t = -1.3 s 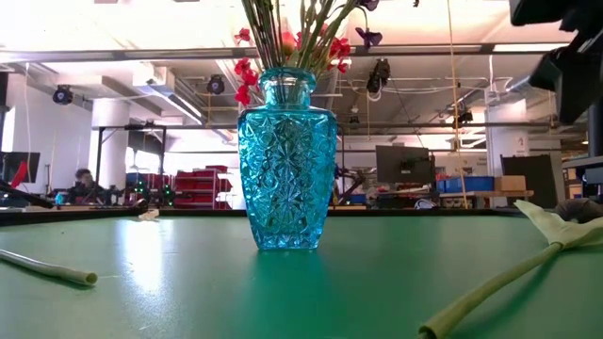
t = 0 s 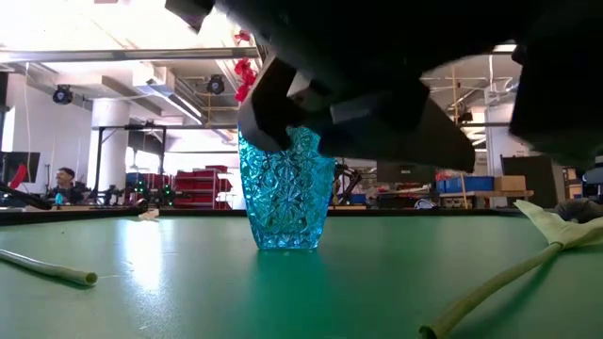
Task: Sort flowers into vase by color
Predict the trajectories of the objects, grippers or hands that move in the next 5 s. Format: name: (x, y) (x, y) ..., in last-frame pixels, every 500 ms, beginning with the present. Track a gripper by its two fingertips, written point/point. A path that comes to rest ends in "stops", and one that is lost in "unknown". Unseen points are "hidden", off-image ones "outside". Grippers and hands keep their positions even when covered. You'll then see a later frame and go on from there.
flower with green stem and pale leaves: (542, 252) (541, 253) (540, 254) (518, 264) (500, 221) (479, 196) (447, 245) (415, 294) (415, 293) (415, 293) (392, 278)
robot's left gripper: (491, 140)/(601, 128) (509, 193)/outside (492, 248)/(598, 264) (525, 284)/(546, 290) (544, 227)/(544, 227) (509, 184)/(509, 184) (482, 252)/(482, 252) (440, 268)/(485, 280) (516, 164)/outside (571, 187)/outside (566, 231)/outside
robot's right gripper: (591, 59)/(540, 94) (592, 59)/(539, 94) (592, 58)/(539, 94) (593, 58)/(540, 94) (596, 58)/(541, 94) (600, 57)/(543, 93) (601, 57)/(544, 93) outside/(546, 93) outside/(546, 92) stops

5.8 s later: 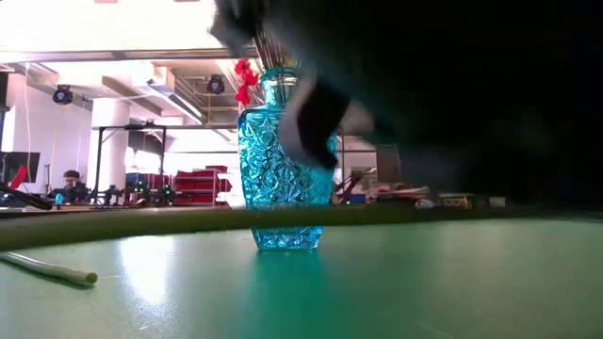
robot's right gripper: outside/(543, 90) outside/(545, 71) outside outside outside outside outside outside outside outside outside

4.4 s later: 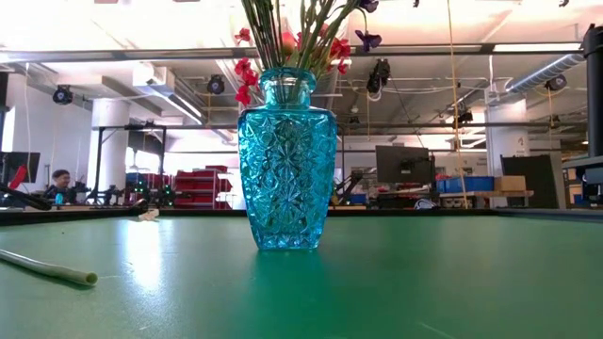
flower with green stem and pale leaves: hidden hidden hidden (279, 16) (281, 26) (284, 37) (291, 49) (293, 55) (289, 60) (290, 71) (292, 84)

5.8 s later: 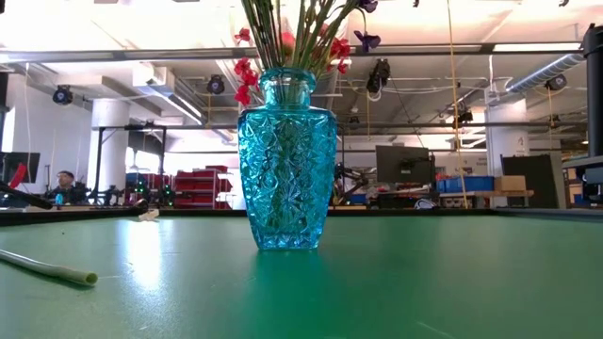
thick green flower stem: (45, 268) (45, 268) (45, 268) (45, 268) (45, 268) (44, 270) (72, 232) (92, 160) (77, 68) hidden hidden

